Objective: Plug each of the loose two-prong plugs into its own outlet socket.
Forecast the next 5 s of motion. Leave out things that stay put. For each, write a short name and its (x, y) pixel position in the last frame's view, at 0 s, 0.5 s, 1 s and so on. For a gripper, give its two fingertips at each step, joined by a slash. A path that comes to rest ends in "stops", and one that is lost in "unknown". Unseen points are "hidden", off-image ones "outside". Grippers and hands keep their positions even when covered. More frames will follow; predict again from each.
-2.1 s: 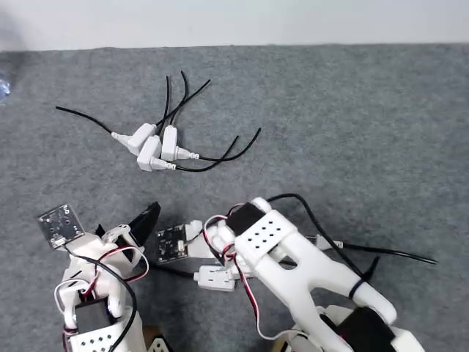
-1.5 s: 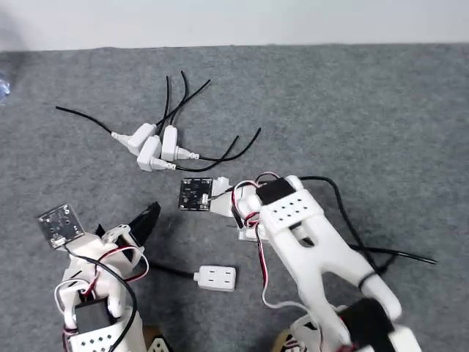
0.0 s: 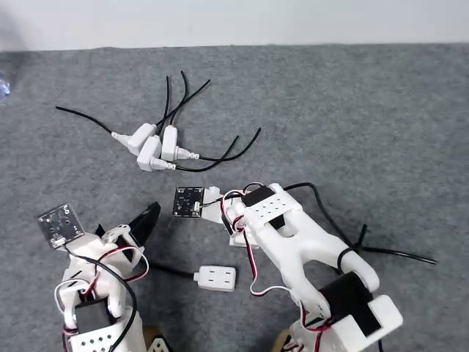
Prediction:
white two-prong plug with black cord: hidden hidden hidden hidden (256, 275) (256, 275) (256, 275) hidden hidden hidden (242, 273)
left gripper: (100, 224)/(158, 203) (113, 219)/(170, 207) (161, 199)/(213, 219) (160, 202)/(214, 218) (150, 206)/(207, 212) (140, 216)/(201, 216) (138, 220)/(199, 221) (138, 220)/(199, 221) (138, 220)/(199, 222) (136, 221)/(197, 223) (134, 222)/(195, 223)
right gripper: (251, 235)/(251, 248) (250, 233)/(249, 246) (245, 226)/(243, 240) (250, 226)/(246, 240) (257, 230)/(250, 247) (261, 242)/(249, 259) (260, 264)/(246, 278) (258, 274)/(242, 286) (254, 272)/(239, 284) (250, 268)/(235, 280) (246, 266)/(232, 276)

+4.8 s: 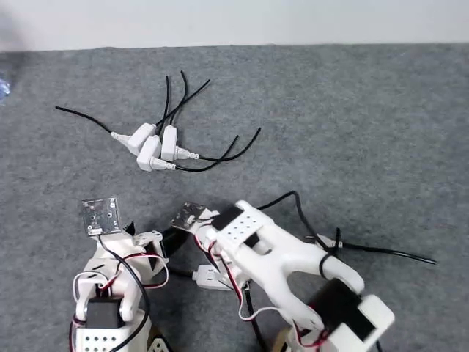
white outlet socket with black cord: (215, 277) (212, 278) (210, 278) (205, 278) (200, 278) stops
white two-prong plug with black cord: (244, 274) (239, 273) (236, 273) (234, 273) (230, 270) hidden hidden hidden hidden (233, 231) (233, 231)
right gripper: (248, 266)/(234, 276) (243, 265)/(230, 275) (241, 264)/(227, 274) (238, 264)/(225, 275) (233, 261)/(221, 273) (238, 229)/(239, 244) (238, 227)/(242, 241) (235, 225)/(237, 241) (231, 224)/(232, 240) (230, 221)/(230, 239) (229, 214)/(231, 235)

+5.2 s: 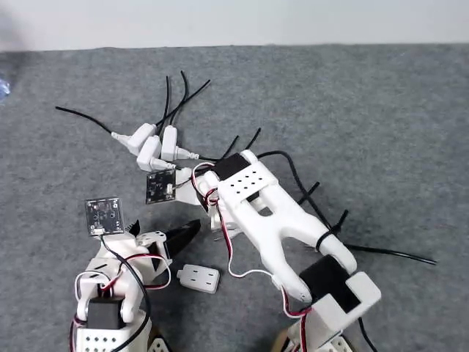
right gripper: (228, 211)/(229, 232) (234, 221)/(237, 241) (232, 225)/(236, 244) (229, 226)/(235, 244) (232, 222)/(239, 241) (232, 223)/(238, 240) (231, 224)/(237, 239) (228, 225)/(233, 239) (223, 225)/(227, 239) (219, 222)/(221, 236) (216, 220)/(217, 234)

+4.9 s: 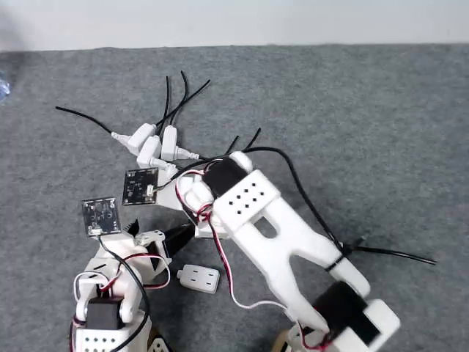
left gripper: (137, 219)/(197, 221) (135, 221)/(195, 223) (133, 222)/(193, 224) (130, 224)/(191, 226) (120, 228)/(175, 229) (109, 232)/(159, 233) (99, 236)/(143, 236) (99, 236)/(143, 236) (139, 222)/(199, 230) stops
right gripper: (215, 219)/(217, 233) (217, 225)/(218, 239) (219, 231)/(219, 245) (221, 238)/(221, 252) (218, 241)/(219, 255) (216, 244)/(217, 258) (213, 247)/(215, 261) (211, 246)/(213, 260) (210, 238)/(210, 252) (218, 238)/(217, 252) (224, 240)/(222, 254)

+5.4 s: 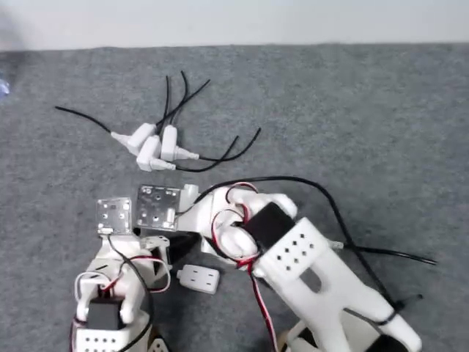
left gripper: (140, 222)/(201, 230) (130, 222)/(191, 226) (115, 221)/(178, 220) (116, 221)/(179, 219) (116, 221)/(180, 220) (116, 221)/(180, 220) (119, 221)/(181, 221) (122, 221)/(182, 223) (139, 219)/(201, 228) stops
right gripper: (229, 242)/(226, 256) (240, 248)/(236, 262) (244, 251)/(238, 264) (245, 257)/(239, 269) (243, 260)/(236, 272) (243, 262)/(237, 274) (241, 261)/(236, 274) (240, 260)/(235, 273) (237, 252)/(232, 265) (229, 252)/(224, 265) (231, 250)/(226, 264)

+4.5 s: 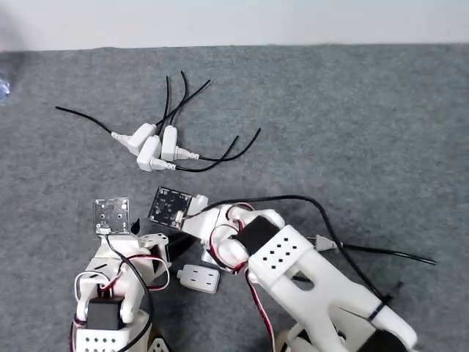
left gripper: (138, 219)/(200, 228) (137, 219)/(199, 227) (137, 219)/(198, 227) (136, 219)/(198, 227) (134, 219)/(196, 225) (131, 219)/(193, 223) stops
right gripper: (229, 252)/(224, 265) (231, 250)/(226, 264) (231, 250)/(226, 264) (231, 250)/(226, 264) (235, 247)/(230, 261) (241, 243)/(236, 257) (245, 243)/(241, 257) (248, 245)/(244, 258) (252, 246)/(248, 260) stops

